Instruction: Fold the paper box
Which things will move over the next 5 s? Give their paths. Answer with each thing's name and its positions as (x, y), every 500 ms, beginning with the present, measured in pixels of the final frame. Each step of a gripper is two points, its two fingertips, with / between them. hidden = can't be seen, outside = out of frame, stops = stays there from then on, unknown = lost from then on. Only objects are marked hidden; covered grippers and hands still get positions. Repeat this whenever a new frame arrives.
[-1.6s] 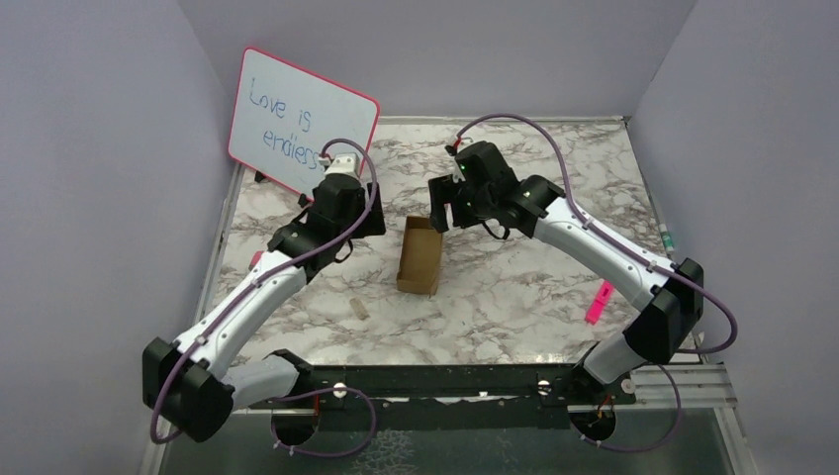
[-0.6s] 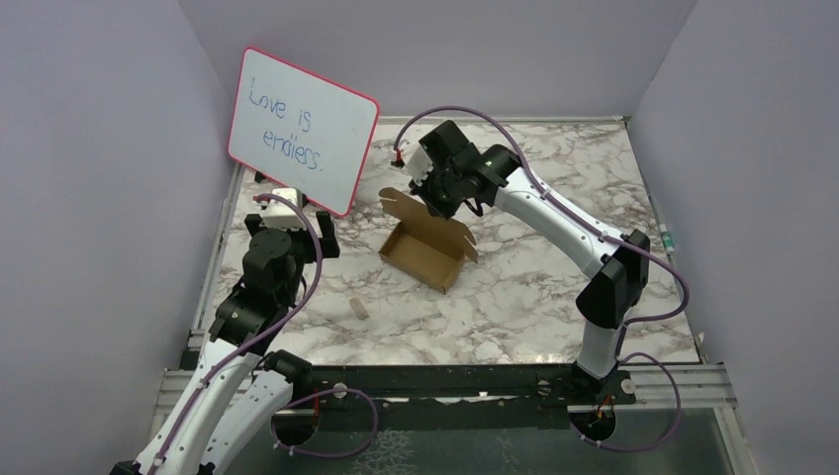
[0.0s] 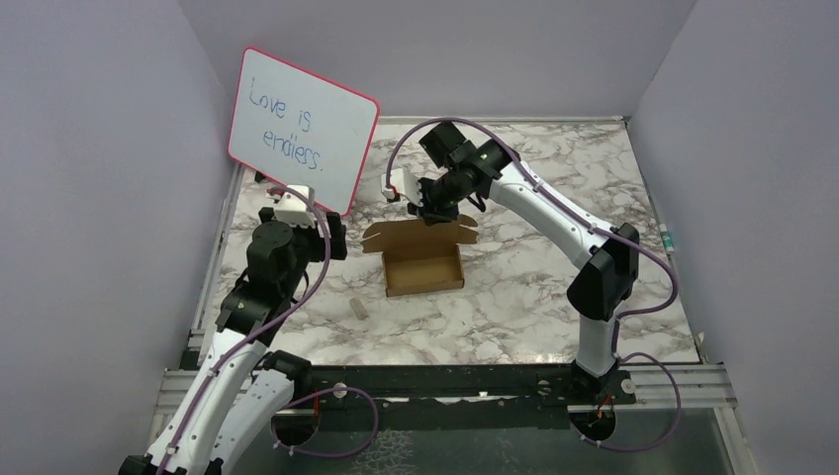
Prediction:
brown cardboard box: (421, 256) (421, 255) (421, 253) (421, 253) (421, 253) (421, 252) (421, 251) (417, 244) (419, 232) stops
robot's left gripper: (301, 222)/(343, 225) (327, 226)/(364, 237) (332, 217)/(366, 236) (354, 220)/(375, 240) (368, 228)/(375, 236) (374, 240)/(376, 243) (376, 239)/(376, 239) (376, 233)/(376, 233) (380, 218)/(380, 218) (383, 214)/(383, 214) (386, 225)/(386, 225)
robot's right gripper: (427, 224)/(427, 221) (455, 230)/(458, 205) (476, 236)/(482, 212) (465, 240)/(469, 221) (465, 239)/(467, 231) (466, 235)/(466, 235) (464, 233)/(464, 233) (455, 232)/(456, 232) (452, 213)/(453, 213) (452, 208)/(452, 208) (452, 220)/(453, 220)

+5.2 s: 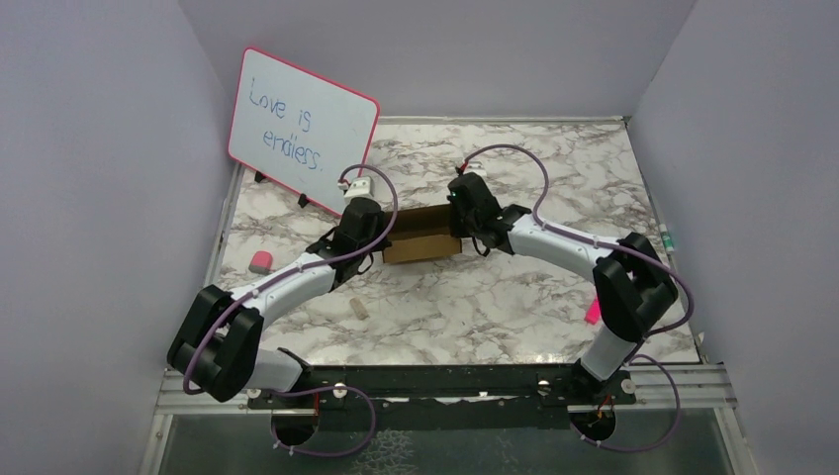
brown cardboard box: (422, 234) (420, 246) (418, 251) (418, 252) (418, 253) (422, 256) stops
robot's left gripper: (384, 230)/(384, 230) (369, 236)/(382, 234) (350, 231)/(372, 228) (359, 218)/(377, 216) (364, 244)/(378, 243) (366, 261)/(380, 260) (369, 263)/(385, 261) (373, 257)/(388, 255) (383, 261)/(390, 260) (384, 257)/(397, 256) (357, 218)/(386, 215)
robot's right gripper: (452, 224)/(456, 224) (447, 229)/(467, 228) (451, 216)/(476, 211) (445, 206)/(468, 201) (445, 230)/(466, 224) (452, 254)/(472, 249) (452, 255)/(473, 250) (455, 249)/(473, 245) (455, 255)/(469, 252) (454, 254)/(472, 247) (431, 274)/(447, 251)

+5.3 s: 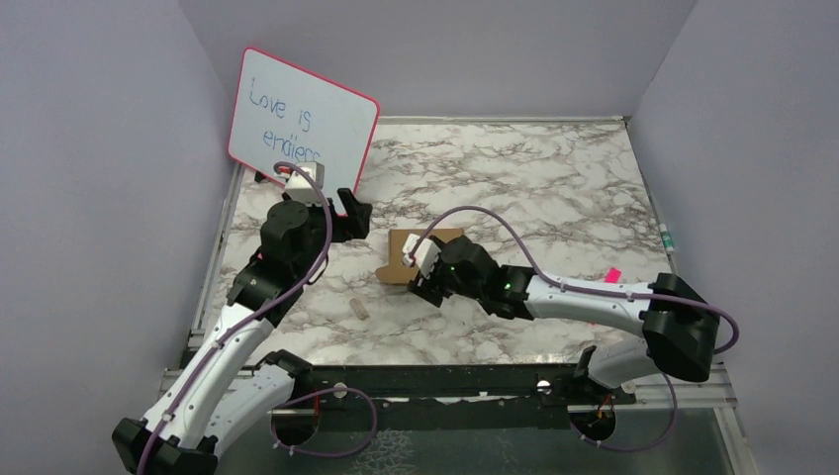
robot's left gripper: (334, 204)/(369, 204) (295, 216)/(332, 215) (292, 218)/(330, 216) (292, 218)/(330, 217) (293, 218)/(331, 217) (296, 219)/(333, 218) (311, 222)/(346, 224) (329, 224)/(360, 230) (343, 229)/(370, 237) (344, 228)/(373, 236) (352, 225)/(379, 236)
robot's right gripper: (416, 285)/(429, 258) (419, 292)/(424, 266) (424, 272)/(426, 262) (423, 264)/(423, 264) (416, 266)/(416, 266) (430, 246)/(430, 245) (433, 251)/(434, 245) (448, 245)/(461, 220) (479, 248)/(508, 230) (481, 240)/(518, 225) (484, 247)/(518, 233)

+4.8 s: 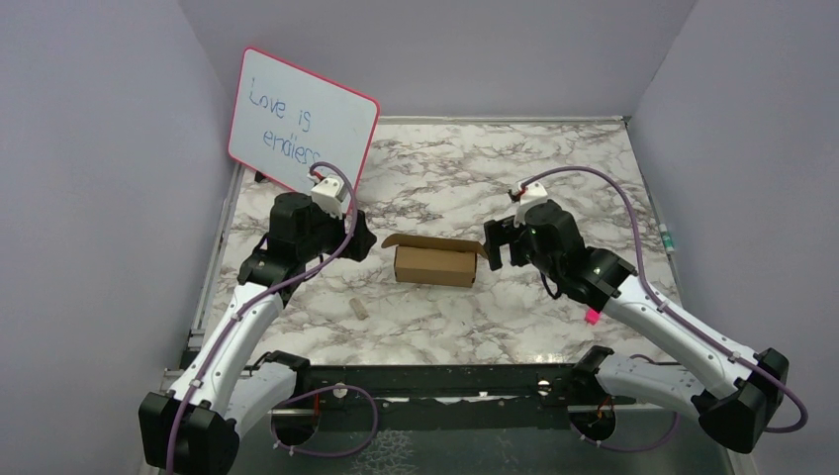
robot's left gripper: (346, 226)/(376, 237) (364, 230)/(385, 239) (383, 234)/(393, 239) (394, 240)/(396, 242) (400, 246)/(401, 246) (403, 245)/(404, 245) (403, 249)/(405, 249) (403, 256)/(405, 256) (391, 255)/(405, 256) (369, 245)/(391, 237) (389, 253)/(405, 244)
robot's right gripper: (486, 244)/(524, 231) (479, 253)/(505, 240) (481, 252)/(491, 245) (482, 243)/(482, 243) (481, 245)/(481, 245) (481, 246)/(482, 246) (484, 251)/(484, 251) (483, 258)/(483, 258) (478, 261)/(491, 258) (484, 248)/(507, 245) (479, 255)/(495, 258)

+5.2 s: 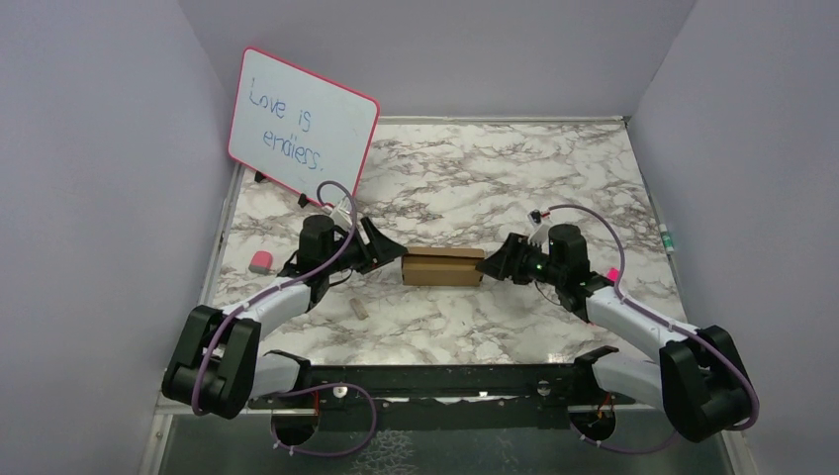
brown cardboard box: (442, 266) (442, 267) (441, 267) (440, 268) (440, 268) (440, 268) (440, 268) (440, 267) (440, 266) (442, 253) (441, 243)
robot's left gripper: (394, 256)/(406, 248) (396, 265)/(404, 261) (399, 266)/(405, 263) (399, 267)/(405, 264) (398, 269)/(403, 265) (391, 261)/(403, 254) (350, 217)/(382, 221) (302, 229)/(343, 232) (295, 230)/(337, 231) stops
robot's right gripper: (478, 265)/(493, 268) (477, 266)/(491, 269) (476, 254)/(489, 256) (477, 264)/(483, 265) (477, 262)/(483, 262) (474, 255)/(490, 248) (454, 259)/(467, 231) (433, 278)/(435, 242) (436, 280)/(435, 253) (436, 261)/(435, 241) (433, 249)/(432, 231)

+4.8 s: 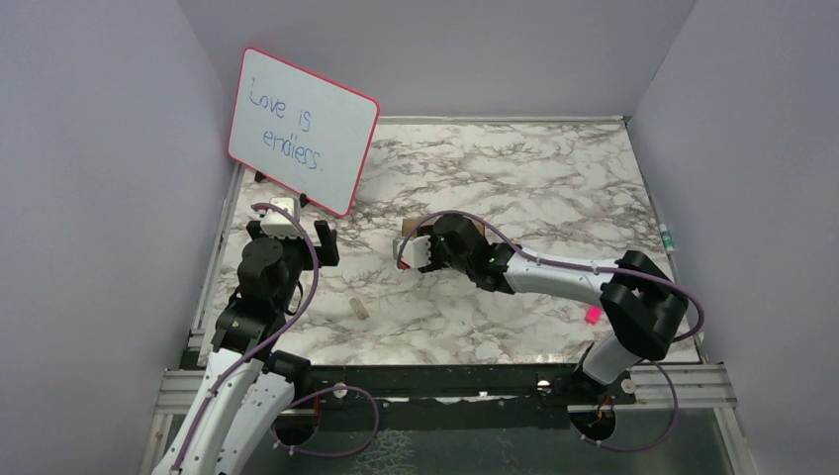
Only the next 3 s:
brown cardboard box: (443, 237) (438, 252) (438, 256) stops
robot's left gripper: (291, 230)/(333, 230) (290, 230)/(333, 230) (293, 230)/(336, 231) (294, 230)/(336, 231) (258, 237)/(299, 228) (244, 243)/(285, 233) (245, 242)/(288, 234)
robot's right gripper: (436, 244)/(435, 226) (433, 265)/(432, 238) (425, 278)/(431, 238) (486, 209)/(522, 197) (567, 205)/(609, 213) (586, 222)/(628, 230) (585, 222)/(629, 229)

